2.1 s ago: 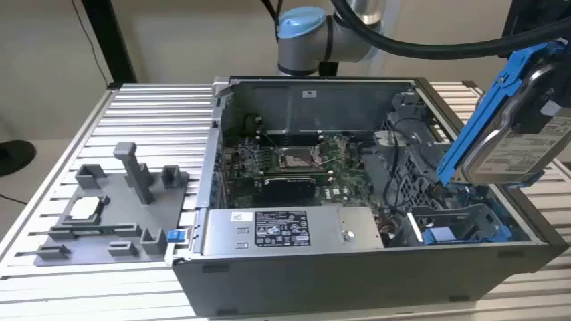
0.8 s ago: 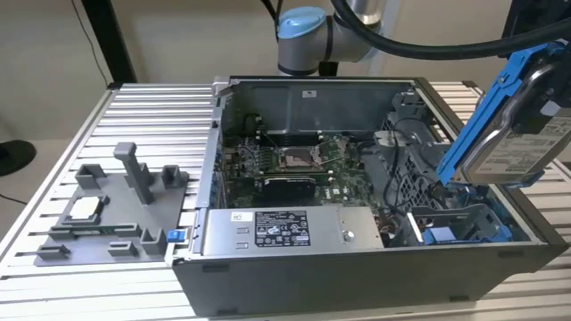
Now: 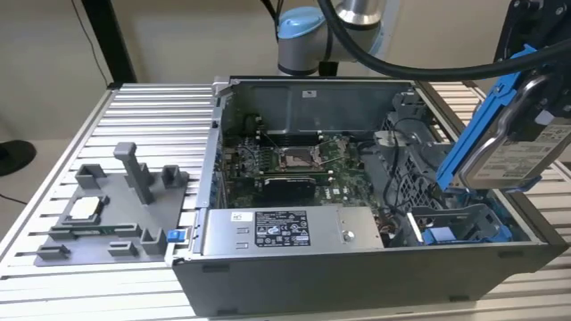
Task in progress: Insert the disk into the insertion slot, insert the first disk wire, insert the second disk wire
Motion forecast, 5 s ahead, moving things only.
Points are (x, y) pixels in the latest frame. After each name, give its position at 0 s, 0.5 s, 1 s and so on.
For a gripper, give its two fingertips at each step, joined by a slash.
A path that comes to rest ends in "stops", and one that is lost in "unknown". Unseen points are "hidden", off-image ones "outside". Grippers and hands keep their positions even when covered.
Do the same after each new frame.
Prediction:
hard disk in blue caddy: (526, 128) (522, 134) (517, 140) (512, 148) (506, 156) (501, 164) (500, 167) (499, 169) stops
gripper: (509, 129)/(509, 129) (504, 136)/(504, 136) (499, 143)/(499, 143) (494, 150)/(494, 150) (490, 157)/(490, 157) (485, 163)/(485, 163) (482, 167)/(482, 167) stops

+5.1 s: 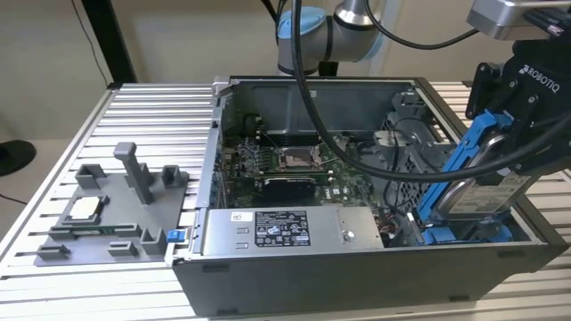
hard disk in blue caddy: (496, 173) (494, 175) (492, 177) (491, 180) (489, 183) (486, 187) (483, 192) (480, 195) (473, 207) (460, 224) (442, 247)
gripper: (479, 171)/(479, 171) (478, 173)/(478, 173) (476, 175)/(476, 175) (474, 176)/(474, 176) (473, 179)/(473, 179) (470, 182)/(470, 182) (466, 187)/(466, 187) (464, 190)/(464, 190) (464, 190)/(464, 190) (452, 158)/(491, 213) (452, 158)/(491, 213)

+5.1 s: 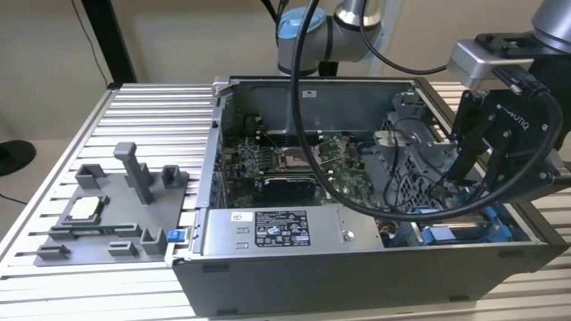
gripper: (452, 158)/(491, 213) (453, 156)/(492, 209) (460, 153)/(499, 205) (465, 151)/(504, 203) (466, 150)/(501, 203) (467, 149)/(498, 202) (467, 148)/(496, 200) (467, 148)/(495, 200) stops

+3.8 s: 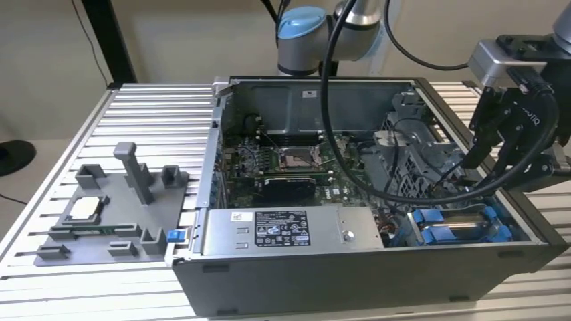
gripper: (467, 148)/(495, 200) (463, 147)/(490, 198) (466, 146)/(493, 197) (466, 147)/(490, 199) (465, 148)/(488, 200) (463, 149)/(486, 200) (463, 149)/(486, 200) (462, 148)/(485, 199) (462, 148)/(485, 199) (462, 147)/(485, 198) (467, 177)/(467, 177)

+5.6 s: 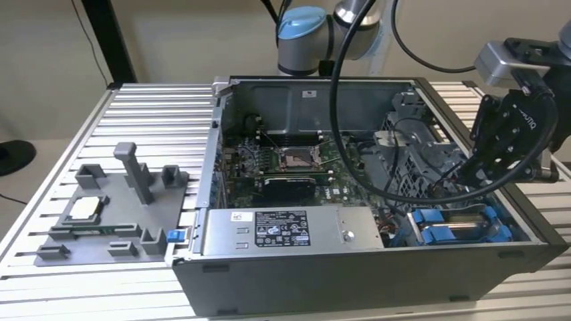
gripper: (467, 177)/(467, 177) (467, 177)/(467, 177) (467, 178)/(467, 178) (471, 183)/(471, 183) (472, 186)/(472, 186) stops

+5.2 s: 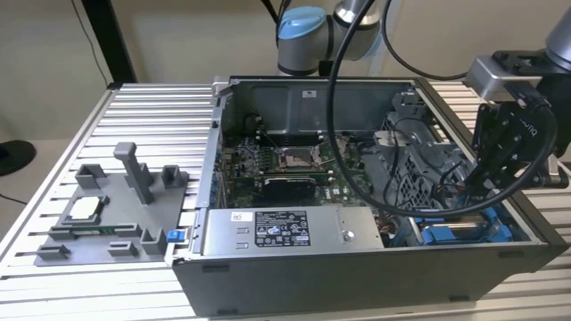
gripper: (475, 187)/(475, 187) (474, 188)/(474, 188) (473, 192)/(473, 192) (473, 196)/(473, 196) (474, 199)/(474, 199) stops

